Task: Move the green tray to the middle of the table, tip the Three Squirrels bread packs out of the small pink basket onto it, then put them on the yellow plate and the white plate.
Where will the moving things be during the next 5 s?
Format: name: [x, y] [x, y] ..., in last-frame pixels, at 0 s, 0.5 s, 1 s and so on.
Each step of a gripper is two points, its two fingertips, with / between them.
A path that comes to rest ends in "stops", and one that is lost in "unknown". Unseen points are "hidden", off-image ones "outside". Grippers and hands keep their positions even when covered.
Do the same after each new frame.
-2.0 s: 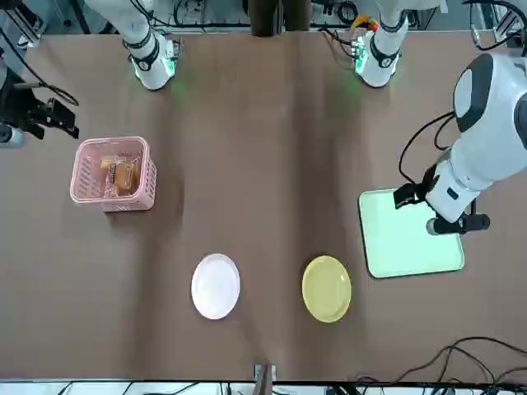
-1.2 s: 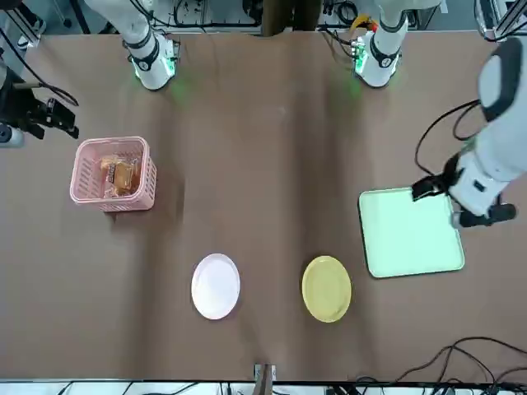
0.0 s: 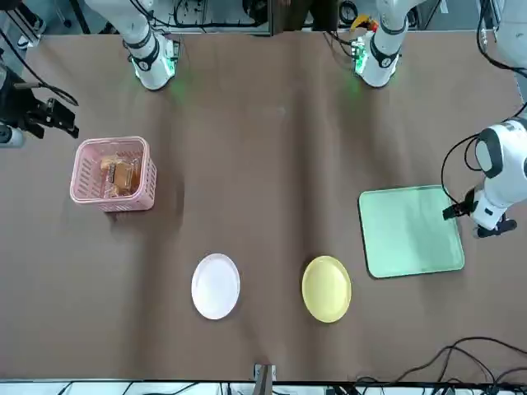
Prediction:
green tray: [411, 231] [411, 231] [411, 231] [411, 232] [411, 236] [405, 226] [392, 193] [357, 185] [301, 185] [274, 184] [274, 186]
left gripper: [78, 137]/[77, 129] [78, 137]/[77, 129] [78, 137]/[77, 129] [78, 137]/[78, 129] [78, 137]/[78, 128] [78, 137]/[78, 128] [78, 137]/[78, 128] [77, 136]/[77, 128] [76, 136]/[76, 128] [80, 138]/[79, 128] [98, 146]/[97, 131]
right gripper: [445, 220]/[443, 211] [442, 218]/[441, 211] [443, 217]/[442, 209] [444, 215]/[443, 209] [447, 211]/[445, 207] [441, 198]/[439, 194] [432, 175]/[431, 171] [399, 173]/[397, 169] [339, 167]/[339, 163] [310, 163]/[310, 158] [310, 167]/[310, 161]

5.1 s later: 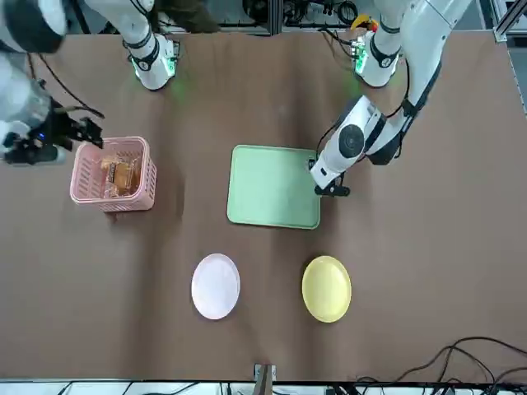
pink basket: [114, 174] [114, 174] [114, 174] [114, 174] [113, 174] [112, 175] [111, 171] [120, 166] [180, 161] [240, 161] [274, 163]
wrapped bread pack: [122, 176] [122, 176] [122, 176] [122, 176] [122, 176] [119, 177] [113, 175] [115, 171] [164, 165] [219, 163] [253, 166]
left gripper: [102, 148]/[100, 132] [129, 162]/[130, 146] [138, 168]/[141, 153] [150, 172]/[152, 158] [151, 171]/[154, 160] [149, 166]/[152, 161] [143, 158]/[146, 153] [144, 149]/[148, 144] [190, 139]/[195, 135] [246, 132]/[252, 132] [278, 136]/[284, 136]
right gripper: [310, 168]/[310, 161] [356, 202]/[354, 193] [409, 204]/[408, 193] [434, 204]/[432, 192] [453, 193]/[452, 182] [462, 169]/[461, 158] [469, 169]/[467, 158] [479, 171]/[477, 161] [491, 177]/[488, 168] [466, 179]/[464, 167] [432, 177]/[431, 162]

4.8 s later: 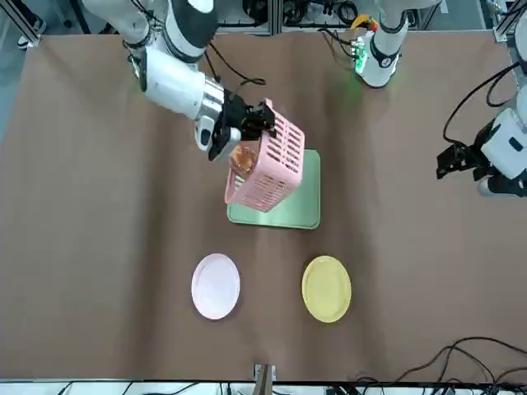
pink basket: [264, 159] [286, 166] [296, 164] [308, 160] [309, 162] [303, 167] [309, 162] [310, 161] [306, 163] [302, 161] [301, 159]
wrapped bread pack: [243, 160] [266, 171] [276, 170] [286, 166] [286, 168] [280, 173] [284, 176] [278, 184] [275, 187] stops
left gripper: [269, 130]/[275, 130] [289, 142]/[295, 142] [297, 143]/[303, 143] [304, 138]/[310, 139] [302, 139]/[308, 140] [294, 145]/[300, 146] [296, 138]/[301, 139] [295, 136]/[302, 137] [290, 136]/[297, 137] [284, 135]/[291, 135] [282, 133]/[289, 133]
right gripper: [438, 179]/[437, 165] [427, 175]/[427, 160] [433, 181]/[433, 165] [433, 182]/[433, 167] [428, 181]/[428, 165] [427, 181]/[427, 165] [429, 181]/[429, 165] [435, 182]/[434, 166] [432, 182]/[432, 166] stops

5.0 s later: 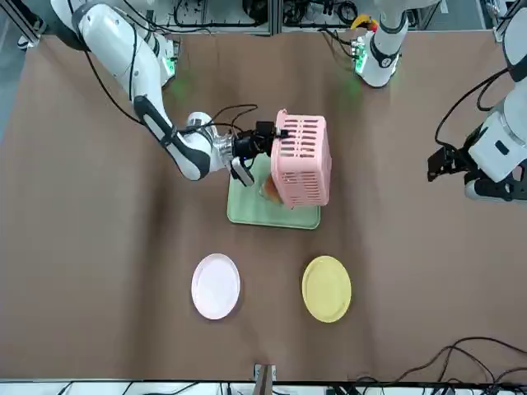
pink basket: [301, 159] [300, 161] [296, 165] [291, 165] [285, 165] [282, 164] [284, 164] [291, 165] [298, 167] [302, 168] [307, 170]
left gripper: [282, 133]/[289, 133] [279, 134]/[286, 134] [273, 141]/[280, 141] [267, 141]/[274, 139] [260, 142]/[266, 140] [256, 141]/[263, 140] [259, 140]/[266, 138] [265, 142]/[272, 139] [270, 144]/[277, 141] [274, 146]/[280, 143] [277, 147]/[284, 145]

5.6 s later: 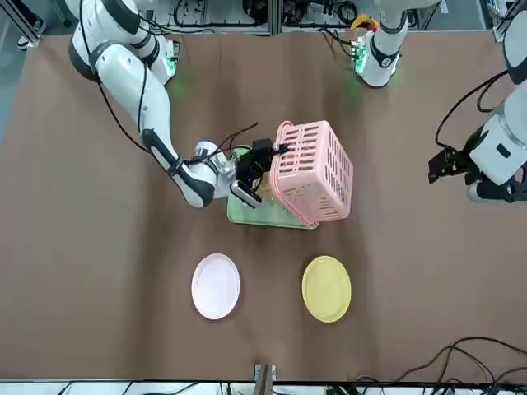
pink basket: [312, 172] [311, 176] [305, 171] [284, 169] [224, 178] [149, 186] [120, 185] [116, 177] [124, 177] stops
left gripper: [282, 150]/[288, 147] [286, 155]/[292, 154] [286, 148]/[293, 149] [269, 144]/[276, 146] [218, 155]/[224, 157] [154, 166]/[161, 169] [138, 171]/[143, 171] [143, 168]/[148, 165] [154, 166]/[159, 163] [157, 168]/[161, 161] [157, 172]/[160, 160]
right gripper: [430, 184]/[429, 167] [416, 193]/[415, 177] [397, 201]/[397, 185] [394, 203]/[393, 187] [376, 197]/[375, 183] [349, 188]/[346, 174] [299, 178]/[297, 167] [289, 188]/[289, 174] [287, 196]/[288, 182] [290, 201]/[293, 188] [297, 209]/[303, 197]

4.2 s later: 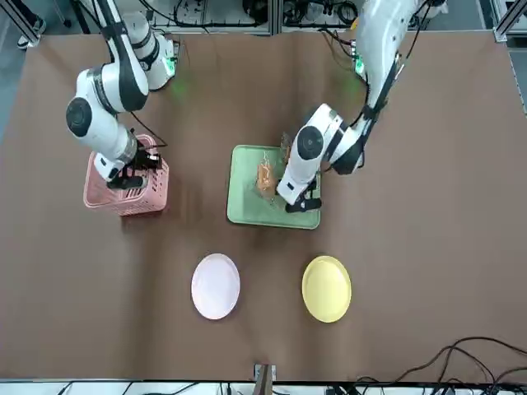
wrapped bread pack: [294, 155] [294, 155] [294, 155] [294, 155] [295, 159] [296, 159] [301, 164] [304, 166] stops
left gripper: [157, 165]/[161, 162] [157, 170]/[160, 161] [150, 173]/[152, 160] [120, 163]/[119, 147] [91, 137]/[90, 125] [86, 130]/[87, 122] stops
right gripper: [286, 196]/[287, 183] [293, 204]/[297, 192] [295, 214]/[302, 203] [295, 206]/[301, 196] [295, 172]/[302, 163] [295, 157]/[304, 150] [303, 159]/[313, 153] [304, 163]/[314, 156] [303, 166]/[313, 160] [280, 172]/[292, 163] [268, 176]/[279, 165]

